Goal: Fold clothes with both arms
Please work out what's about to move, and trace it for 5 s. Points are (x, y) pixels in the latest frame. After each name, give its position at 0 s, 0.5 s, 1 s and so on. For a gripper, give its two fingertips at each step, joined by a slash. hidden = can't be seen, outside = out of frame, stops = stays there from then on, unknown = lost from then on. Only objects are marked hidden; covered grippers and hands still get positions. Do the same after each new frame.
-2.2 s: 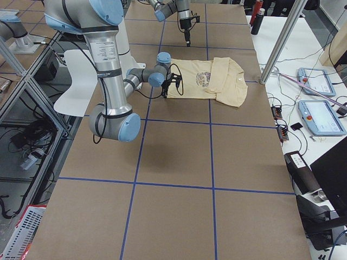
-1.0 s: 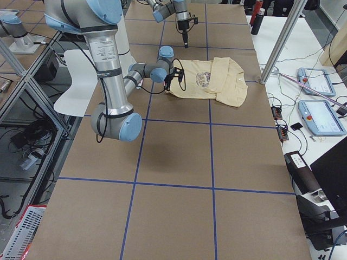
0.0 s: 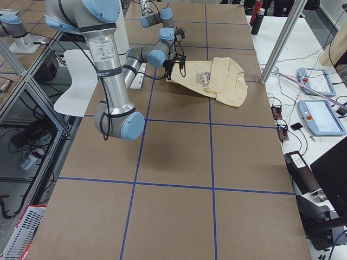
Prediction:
robot's left gripper: (175, 54)/(175, 59) (172, 57)/(171, 62) (168, 60)/(168, 64) (168, 61)/(168, 65) (169, 60)/(168, 64) (169, 60)/(169, 64) (169, 60)/(169, 64) (169, 60)/(169, 64) (169, 61)/(169, 64) (168, 62)/(168, 63) (168, 61)/(168, 61)

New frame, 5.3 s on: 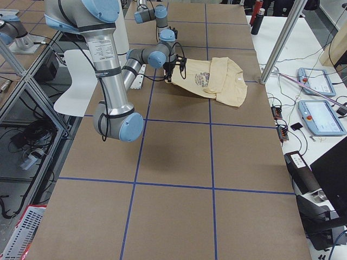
pale yellow T-shirt: (209, 80) (202, 79) (196, 79) (191, 79) (198, 80) (205, 81) (208, 81) stops
robot's left gripper: (167, 57)/(167, 57) (164, 48)/(164, 48) (159, 46)/(159, 46) (157, 47)/(157, 47) (169, 42)/(169, 42) (190, 34)/(190, 34) (203, 37)/(203, 37) (208, 33)/(208, 33) (213, 42)/(213, 42) (216, 46)/(216, 47) (216, 50)/(216, 50)
robot's right gripper: (170, 81)/(170, 82) (162, 86)/(162, 86) (151, 90)/(151, 90) (148, 89)/(148, 89) (163, 87)/(163, 87) (184, 82)/(184, 82) (200, 84)/(200, 84) (211, 87)/(211, 87) (213, 90)/(213, 90) (217, 91)/(217, 91) (222, 93)/(222, 94)

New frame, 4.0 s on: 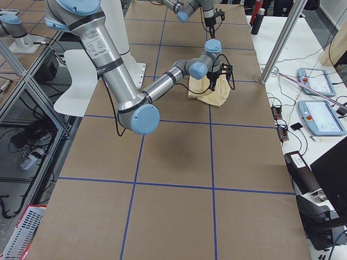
robot's left gripper: (214, 42)/(214, 42) (216, 47)/(216, 47) (216, 50)/(216, 51) (218, 57)/(218, 57) (218, 58)/(218, 58) (218, 58)/(218, 58) (221, 51)/(221, 55) (219, 43)/(220, 47) (215, 37)/(216, 41) stops
robot's right gripper: (213, 90)/(213, 90) (217, 91)/(217, 91) (223, 93)/(223, 94) (225, 94)/(225, 94) (225, 96)/(225, 96) (225, 96)/(224, 97) (227, 90)/(226, 98) (215, 87)/(213, 98) (194, 88)/(191, 98) (190, 88)/(187, 98) (191, 90)/(188, 99)

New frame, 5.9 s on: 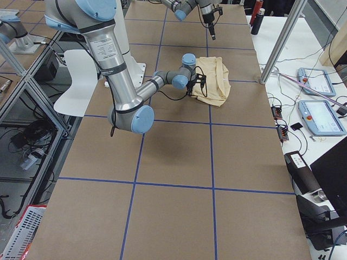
pale yellow T-shirt: (210, 81) (209, 80) (201, 79) (189, 78) (179, 76) stops
robot's left gripper: (214, 36)/(214, 40) (214, 36)/(214, 40) (214, 36)/(214, 40) (213, 35)/(213, 40) (213, 36)/(213, 40) (208, 40)/(208, 44) (196, 49)/(195, 52) (194, 54)/(193, 57) (196, 55)/(196, 59) (200, 57)/(199, 61) (201, 57)/(198, 62)
robot's right gripper: (190, 95)/(190, 96) (189, 91)/(189, 91) (176, 81)/(176, 82) (159, 75)/(158, 76) (151, 67)/(151, 68) (163, 62)/(160, 68) (185, 61)/(180, 72) (191, 62)/(186, 72) (194, 62)/(188, 72) stops

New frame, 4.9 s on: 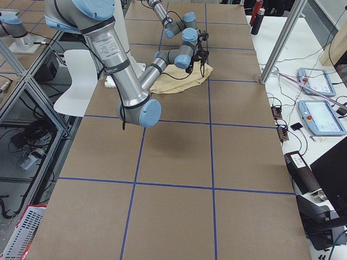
pale yellow T-shirt: (178, 76) (178, 76) (178, 76) (178, 76) (179, 76) (180, 76) (186, 75) (190, 75) (193, 75) (196, 75) (196, 75)
robot's left gripper: (201, 57)/(198, 62) (201, 58)/(198, 62) (200, 59)/(197, 63) (199, 61)/(196, 64) (198, 63)/(197, 63) (199, 62)/(199, 62) (208, 64)/(208, 64) (217, 66)/(217, 67) (221, 66)/(221, 67) (225, 59)/(224, 64) (222, 48)/(220, 53)
robot's right gripper: (195, 62)/(190, 73) (196, 62)/(190, 73) (196, 63)/(191, 74) (196, 63)/(191, 74) (196, 63)/(191, 74) (196, 63)/(191, 74) (197, 64)/(192, 75) (198, 66)/(192, 77) stops

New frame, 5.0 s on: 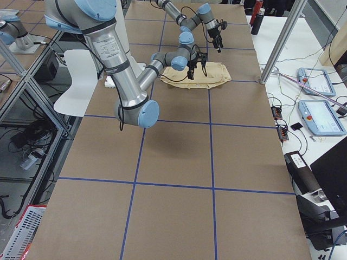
robot's left gripper: (222, 48)/(220, 53) (214, 41)/(211, 45) (212, 40)/(209, 45) (211, 41)/(208, 45) (211, 42)/(209, 46) stops
robot's right gripper: (195, 69)/(192, 79) (186, 73)/(186, 82) (181, 76)/(183, 83) (180, 79)/(182, 86) (180, 82)/(183, 89) (182, 87)/(185, 93) (183, 87)/(187, 93) (194, 79)/(198, 86) (204, 80)/(207, 86) (205, 84)/(209, 91) (206, 91)/(211, 98)

